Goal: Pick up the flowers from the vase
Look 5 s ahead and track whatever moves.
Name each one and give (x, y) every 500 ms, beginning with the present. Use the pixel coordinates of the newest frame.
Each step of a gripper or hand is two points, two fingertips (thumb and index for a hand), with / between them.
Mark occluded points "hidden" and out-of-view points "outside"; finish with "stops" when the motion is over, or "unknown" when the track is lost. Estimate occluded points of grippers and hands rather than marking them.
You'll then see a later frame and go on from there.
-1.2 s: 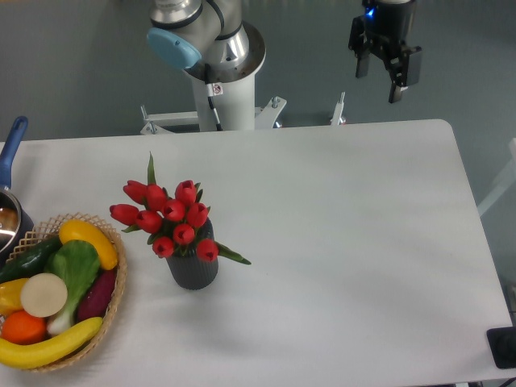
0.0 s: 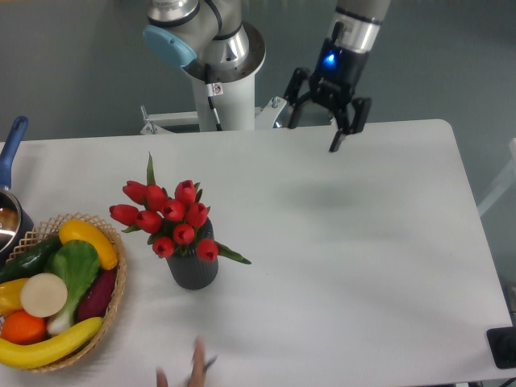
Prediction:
red tulip bouquet: (169, 220) (165, 233) (156, 263) (156, 264) (156, 264) (156, 264) (156, 264) (156, 264) (152, 261) (148, 260) (144, 259)
dark gray ribbed vase: (190, 253) (187, 264) (179, 288) stops
human hand: (160, 370)/(198, 339) (162, 304)/(219, 274) (164, 314)/(209, 285) outside outside outside outside outside outside outside outside
gripper: (332, 148)/(293, 128) (291, 174)/(253, 148) (305, 169)/(264, 144) (292, 182)/(251, 154) (264, 221)/(226, 187) (241, 251)/(205, 214) (212, 271)/(182, 232) (195, 284)/(167, 242) (178, 284)/(153, 242) (170, 282)/(154, 255) (166, 278)/(155, 260)

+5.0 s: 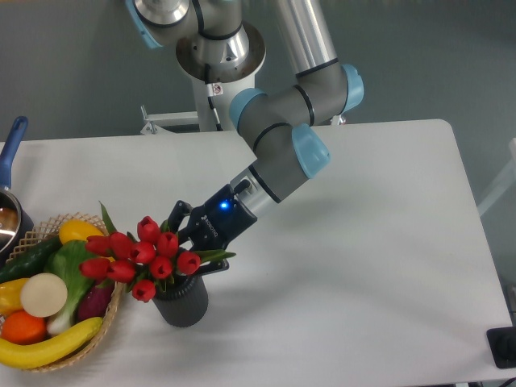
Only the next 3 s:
red tulip bouquet: (144, 259) (148, 255) (148, 232) (144, 212) (135, 194) (161, 185) (252, 181)
gripper: (166, 278)/(155, 260) (170, 275)/(160, 259) (171, 257)/(160, 241) (164, 238)/(151, 221) (152, 228)/(138, 210) (155, 218)/(138, 199) (266, 213)/(245, 197)

